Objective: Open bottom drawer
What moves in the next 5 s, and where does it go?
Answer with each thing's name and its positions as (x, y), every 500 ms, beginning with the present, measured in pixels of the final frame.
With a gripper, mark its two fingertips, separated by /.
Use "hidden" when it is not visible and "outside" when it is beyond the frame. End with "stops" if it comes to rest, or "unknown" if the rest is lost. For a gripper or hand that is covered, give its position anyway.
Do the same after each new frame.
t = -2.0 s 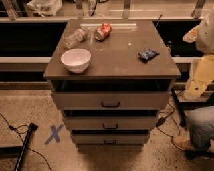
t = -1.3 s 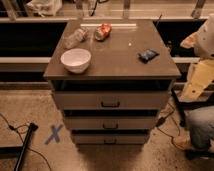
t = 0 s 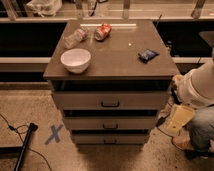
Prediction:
robot gripper with yellow fingers: (173, 78)/(170, 131) (173, 102)/(169, 151) (172, 110)/(168, 158) (161, 114)/(164, 161) (151, 124)/(158, 169) (148, 124)/(156, 168) (146, 125)/(154, 166) (142, 129)/(150, 166) (140, 131)/(147, 167) (138, 132)/(145, 167) (134, 133)/(141, 167)

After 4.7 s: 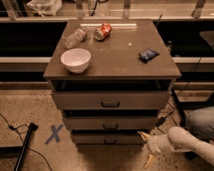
grey drawer with black handle: (110, 137) (110, 137) (110, 137) (110, 137) (110, 137) (110, 138) (110, 139) (110, 141) (110, 144) (110, 147) (110, 148)
robot gripper with yellow fingers: (137, 132)/(145, 167) (133, 134)/(140, 167) (132, 134)/(137, 166) (132, 134)/(135, 164) (130, 131)/(132, 159) (130, 134)/(131, 157) (130, 136)/(131, 156) (130, 140)/(132, 156) (130, 147)/(135, 163) (131, 154)/(139, 169) (129, 153)/(136, 170)

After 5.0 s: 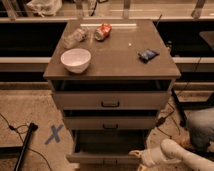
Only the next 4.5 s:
grey drawer with black handle: (110, 148) (110, 148) (110, 148) (110, 148) (110, 148) (110, 148) (110, 150) (110, 152) stops
robot gripper with yellow fingers: (129, 153)/(136, 170) (126, 146)/(130, 163) (124, 144)/(126, 157) (123, 144)/(124, 152) (121, 145)/(122, 147) (121, 148)/(122, 150) (121, 153)/(122, 155) (122, 157)/(123, 160) stops

